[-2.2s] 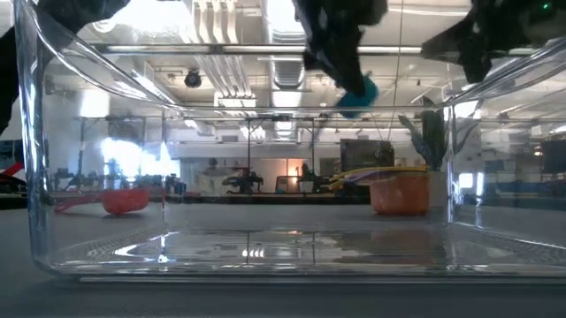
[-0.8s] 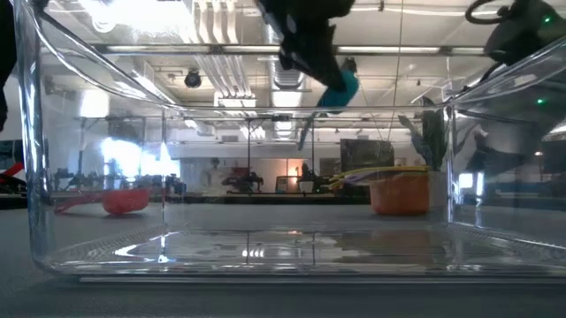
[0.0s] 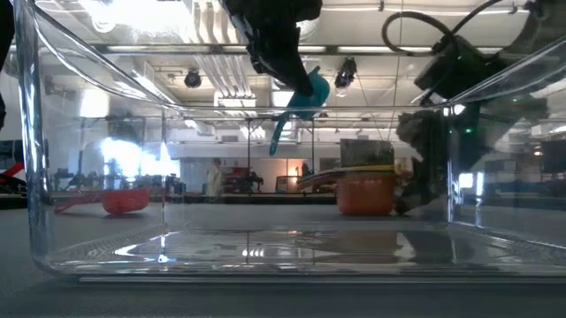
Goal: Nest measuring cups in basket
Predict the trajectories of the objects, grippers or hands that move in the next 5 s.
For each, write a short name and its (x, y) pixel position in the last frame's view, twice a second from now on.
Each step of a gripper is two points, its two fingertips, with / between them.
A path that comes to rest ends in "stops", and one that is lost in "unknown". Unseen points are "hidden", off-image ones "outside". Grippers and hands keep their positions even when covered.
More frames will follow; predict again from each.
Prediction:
teal measuring cup: (305, 99) (310, 115) (335, 146) (341, 163) (341, 176) stops
red measuring cup: (119, 201) (119, 201) (119, 201) (119, 201) (119, 201) (119, 201) (119, 201) (119, 201) (124, 200) (181, 159) (271, 92)
orange measuring cup: (363, 193) (342, 193) stops
yellow measuring cup: (361, 180) (341, 180) stops
robot's left gripper: (310, 94)/(310, 94) (309, 119)/(309, 119) (337, 149)/(337, 149) (340, 162)/(337, 166) (287, 86)/(284, 84) (153, 136)/(148, 135) (97, 184)/(77, 192) (84, 207)/(60, 220) (72, 216)/(60, 220) (147, 175)/(139, 176) (244, 124)/(236, 124)
robot's right gripper: (396, 216)/(396, 216) (383, 204)/(383, 204) (411, 147)/(411, 147) (419, 145)/(419, 145) (423, 143)/(423, 143) (417, 127)/(417, 127) (414, 124)/(414, 124) stops

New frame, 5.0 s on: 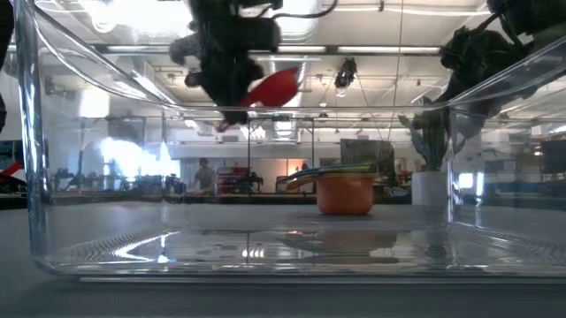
red measuring cup: (271, 92) (318, 117) (342, 151) (340, 175) stops
robot's left gripper: (244, 124)/(236, 124) (293, 145)/(285, 146) (309, 160)/(299, 162) (299, 144)/(291, 143) (236, 109)/(231, 104) (134, 118)/(125, 109) (100, 155)/(87, 147) (100, 157)/(87, 147) (103, 155)/(90, 144) (103, 154)/(90, 144) (86, 152)/(70, 138)

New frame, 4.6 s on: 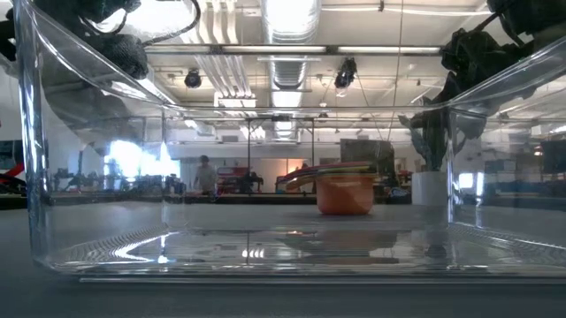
blue measuring cup: hidden hidden hidden hidden (4, 183) (125, 113) (201, 107) (253, 107) (292, 129) (328, 157) (329, 162)
robot's left gripper: (103, 154)/(89, 143) (80, 152)/(64, 137) (16, 191)/outside outside outside (130, 118)/(130, 118) (220, 112)/(220, 112) (268, 111)/(268, 111) (317, 121)/(317, 121) (334, 157)/(334, 157) (333, 162)/(333, 162)

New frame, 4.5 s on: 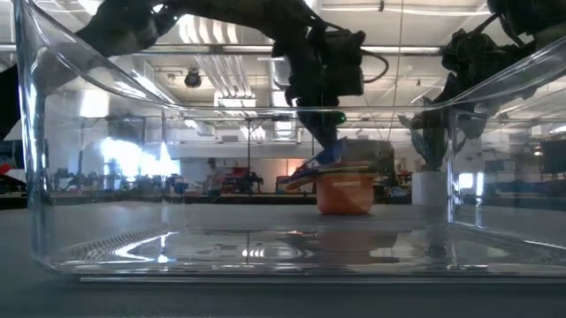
blue measuring cup: (328, 157) (329, 162) (330, 167) (332, 172) stops
robot's left gripper: (334, 157)/(334, 157) (333, 162)/(333, 162) (336, 162)/(334, 161) (317, 124)/(312, 116) (289, 88)/(286, 80) (279, 44)/(277, 32) (291, 54)/(291, 44) (308, 55)/(309, 45) (310, 42)/(312, 32) (312, 50)/(313, 40) (318, 50)/(319, 42)
robot's right gripper: (411, 124)/(411, 125) (411, 125)/(412, 125) (411, 125)/(411, 125) (411, 125)/(411, 125) (412, 126)/(412, 126) (401, 109)/(401, 109) (401, 109)/(401, 109) (405, 112)/(405, 118) stops

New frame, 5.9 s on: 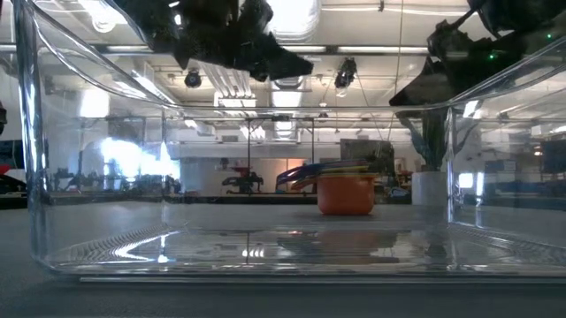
robot's left gripper: (313, 71)/(314, 66) (303, 100)/(299, 96) (311, 132)/(302, 128) (307, 130)/(298, 126) (299, 141)/(292, 139) (304, 125)/(298, 123) (291, 113)/(287, 112) (281, 114)/(275, 112) (278, 121)/(271, 119) (282, 146)/(272, 143) (270, 155)/(259, 152)
robot's right gripper: (390, 104)/(395, 114) (391, 105)/(396, 116) (394, 112)/(399, 122) (395, 113)/(400, 124) (395, 114)/(400, 123) (399, 121)/(404, 130) (398, 121)/(404, 130) (395, 114)/(400, 123) (385, 118)/(393, 125) (359, 141)/(367, 143) (345, 158)/(355, 158)

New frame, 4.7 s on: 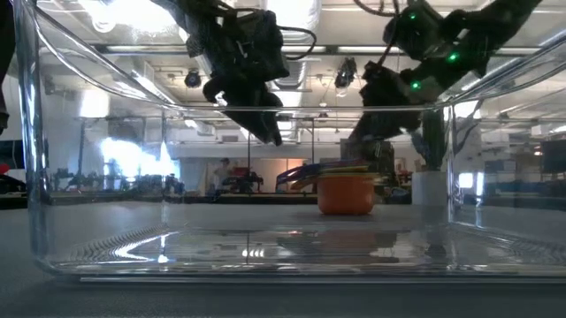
robot's left gripper: (280, 145)/(269, 142) (266, 157)/(254, 153) (264, 156)/(251, 151) (264, 149)/(249, 140) (266, 151)/(250, 140) (279, 150)/(263, 141) (280, 149)/(264, 139) (288, 144)/(271, 134) (302, 161)/(286, 152) (306, 197)/(292, 189) (296, 185)/(283, 179)
robot's right gripper: (348, 144)/(357, 146) (345, 162)/(355, 162) (348, 164)/(358, 164) (349, 166)/(359, 165) (350, 168)/(360, 168) (348, 185)/(358, 183) (339, 183)/(349, 182) (339, 183)/(349, 182) (336, 180)/(346, 180) (334, 181)/(342, 183) (333, 181)/(341, 182)

